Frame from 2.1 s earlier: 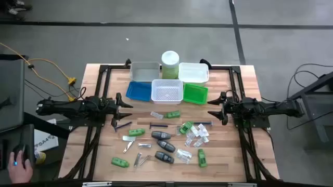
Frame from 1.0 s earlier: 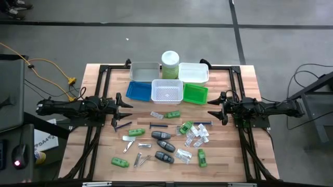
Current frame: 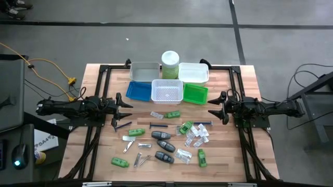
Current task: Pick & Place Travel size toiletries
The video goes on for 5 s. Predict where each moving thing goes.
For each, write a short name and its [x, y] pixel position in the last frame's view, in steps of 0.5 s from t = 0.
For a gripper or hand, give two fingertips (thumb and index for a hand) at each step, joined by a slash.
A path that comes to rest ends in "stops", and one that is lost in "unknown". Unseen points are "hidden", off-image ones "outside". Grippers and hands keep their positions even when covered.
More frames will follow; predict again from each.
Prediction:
robot's right gripper: [207, 110]/[207, 102] [208, 115]/[207, 107] [206, 118]/[205, 110] [201, 123]/[200, 114] [194, 125]/[192, 117] [192, 125]/[189, 118] [193, 123]/[190, 116] [193, 124]/[189, 118] [191, 124]/[189, 120] stops

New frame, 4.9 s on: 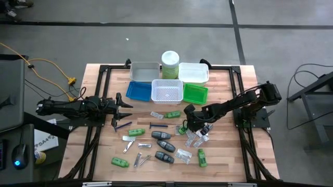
small green bottle: [185, 128] [185, 128] [185, 128] [185, 128] [186, 123] [187, 119] hidden [195, 94] hidden hidden hidden
robot's right gripper: [192, 125]/[188, 121] [190, 124]/[188, 120] [191, 126]/[187, 121] [191, 126]/[188, 123] [192, 121]/[191, 118] [193, 116]/[192, 114] [199, 99]/[198, 96] [205, 80]/[203, 77] [197, 64]/[195, 62] [197, 64]/[195, 62] [205, 64]/[202, 62]

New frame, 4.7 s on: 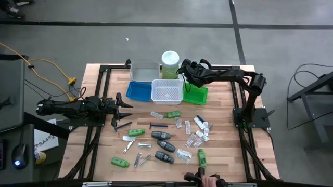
hand on the right: [202, 183]/[203, 176] [209, 180]/[210, 172] [208, 181]/[209, 173] [207, 183]/[208, 175] [207, 182]/[208, 174] [206, 182]/[207, 173] [206, 181]/[207, 173] [207, 180]/[207, 172] [208, 180]/[207, 171] [210, 181]/[209, 172] outside
robot's right gripper: [199, 64]/[197, 62] [207, 63]/[204, 61] [207, 64]/[205, 63] [205, 66]/[203, 65] [206, 65]/[204, 64] [206, 67]/[204, 65] [207, 67]/[204, 66] [207, 68]/[204, 66] [208, 69]/[203, 66] [210, 67]/[204, 64] [212, 60]/[210, 54]

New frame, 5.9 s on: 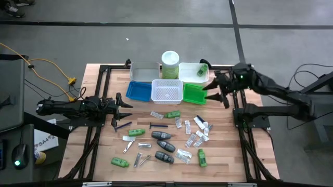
robot's right gripper: [203, 98]/[202, 90] [197, 113]/[195, 106] [196, 127]/[195, 119] [191, 135]/[190, 127] [190, 146]/[189, 140] [200, 160]/[200, 156] [206, 155]/[207, 151] [208, 144]/[211, 140] [202, 148]/[207, 143] [198, 147]/[204, 142] [198, 151]/[204, 146]

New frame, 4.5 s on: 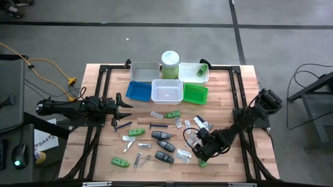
robot's right gripper: [198, 147]/[204, 142] [198, 151]/[204, 146] [198, 152]/[204, 148] [202, 150]/[208, 146] [209, 161]/[214, 155] [208, 167]/[211, 160] [207, 168]/[212, 162] [208, 167]/[212, 162] [210, 165]/[211, 163] [208, 165]/[211, 161] [206, 164]/[208, 160]

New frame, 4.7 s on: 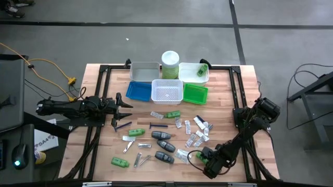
small green bottle: [203, 158] [202, 157] [202, 157] [199, 133] [198, 92] [204, 64] [202, 69] [200, 71] stops
robot's right gripper: [208, 164]/[210, 160] [206, 163]/[208, 160] [207, 163]/[208, 160] [209, 134]/[209, 130] [207, 78]/[206, 75] [212, 60]/[210, 58] [208, 65]/[206, 64] stops

